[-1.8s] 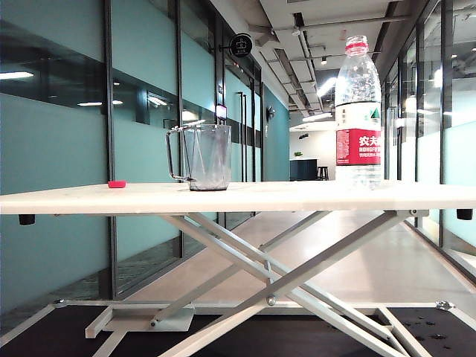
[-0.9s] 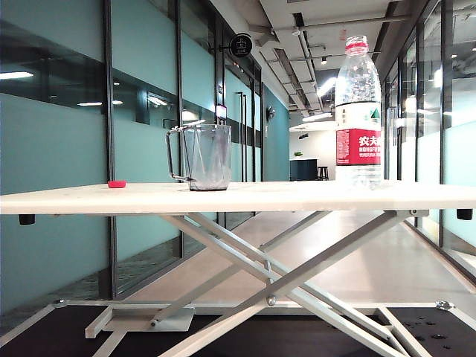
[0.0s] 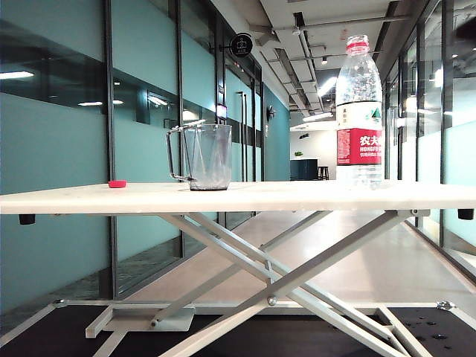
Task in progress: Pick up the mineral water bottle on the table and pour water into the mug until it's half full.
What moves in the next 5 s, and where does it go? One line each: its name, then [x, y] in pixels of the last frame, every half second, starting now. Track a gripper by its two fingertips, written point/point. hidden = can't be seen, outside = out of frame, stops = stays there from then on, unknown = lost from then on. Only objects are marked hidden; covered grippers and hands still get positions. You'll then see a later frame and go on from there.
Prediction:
clear water bottle with red label: [358, 115] [358, 115] [358, 115] [358, 115] [358, 115] [358, 114] [337, 110] [311, 106] [307, 108] [304, 118] [298, 125]
robot's right gripper: [456, 27]/outside [375, 85]/[425, 89] [343, 134]/[385, 134] [332, 144]/[370, 144] [330, 144]/[367, 144] [336, 143]/[353, 144] [322, 138]/[340, 135] [303, 125]/[318, 114] [308, 116]/[320, 100] [311, 155]/[317, 137] [309, 151]/[313, 131]

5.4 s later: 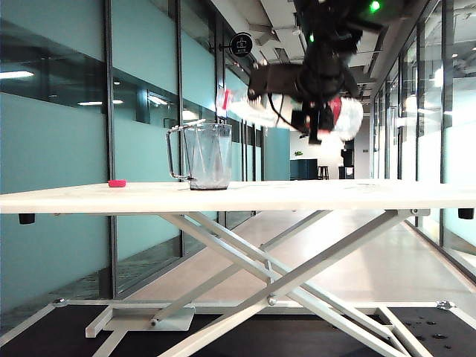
clear water bottle with red label: [293, 111] [291, 107] [291, 105] [293, 104] [295, 101] [299, 100] [311, 100] [317, 114] [317, 118] [314, 118] [312, 118]
robot's right gripper: [306, 133]/[308, 113] [306, 124]/[304, 104] [308, 121]/[305, 101] [311, 117]/[307, 96] [312, 116]/[308, 96] [304, 120]/[306, 99] [295, 123]/[313, 120] [302, 126]/[318, 128] [290, 139]/[323, 147] [294, 123]/[326, 132] [321, 92]/[360, 104]

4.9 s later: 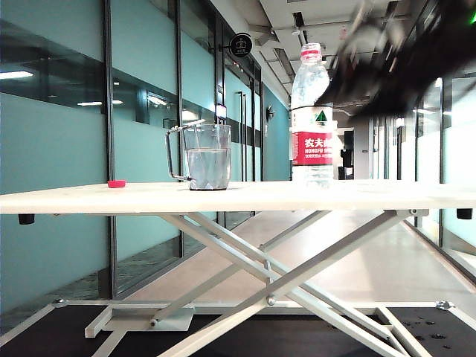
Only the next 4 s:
robot's right gripper: [314, 107]/[350, 119] [410, 46]/[412, 47] outside outside outside stops

